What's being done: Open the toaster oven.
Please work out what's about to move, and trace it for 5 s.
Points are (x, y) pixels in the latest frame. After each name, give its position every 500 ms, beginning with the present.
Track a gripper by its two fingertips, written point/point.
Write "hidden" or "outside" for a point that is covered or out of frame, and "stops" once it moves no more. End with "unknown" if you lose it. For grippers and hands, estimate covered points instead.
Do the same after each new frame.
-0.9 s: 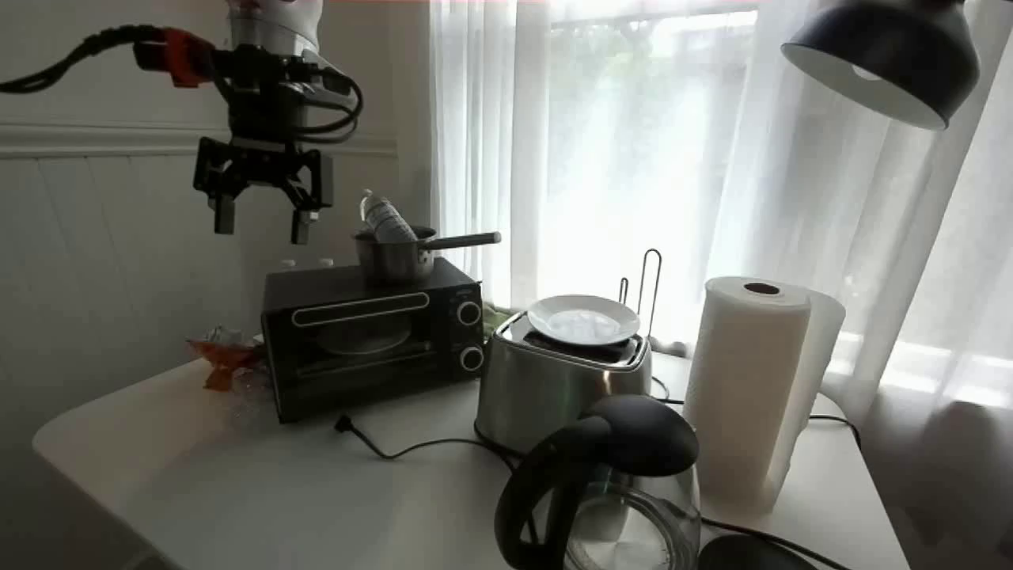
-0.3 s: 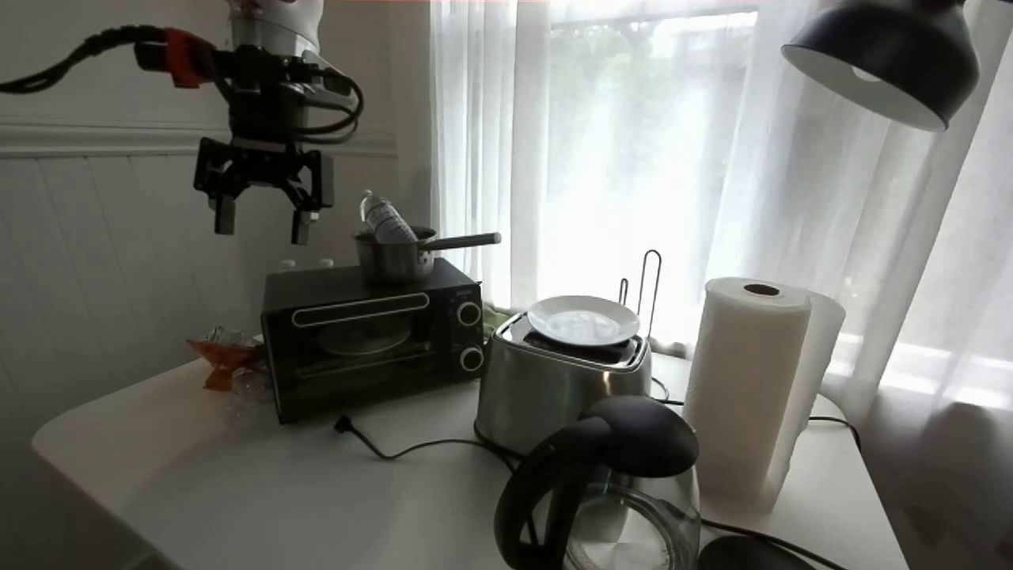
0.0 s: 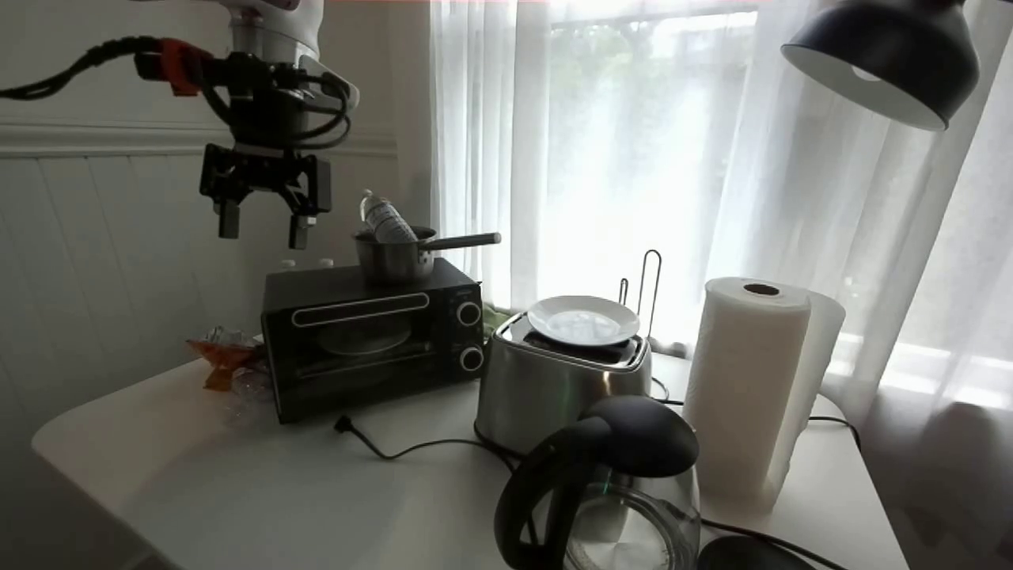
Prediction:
toaster oven door: (359, 352) (359, 352) (359, 352) (359, 352) (359, 352) (359, 352) (359, 352) (360, 354) (364, 368) (369, 389) (374, 409)
gripper: (298, 248)/(235, 239) (308, 278)/(267, 264) (363, 305)/(332, 281) (367, 316)/(339, 291) (375, 327)/(351, 300) (375, 336)/(358, 304) (370, 337)/(355, 303) (378, 348)/(364, 314) (393, 362)/(381, 326) (408, 404)/(394, 363) (418, 418)/(401, 375)

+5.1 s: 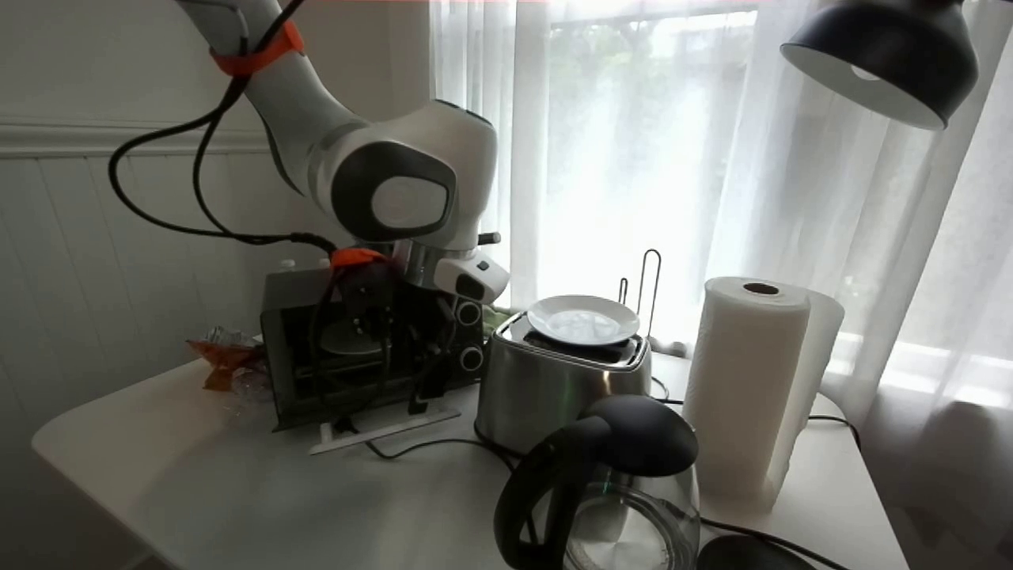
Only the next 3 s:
gripper: (416, 412)/(397, 370) (407, 366)/(375, 342) (415, 346)/(377, 330) (313, 362)/(281, 343) (231, 341)/(204, 326) (173, 284)/(158, 272) (162, 259)/(151, 249)

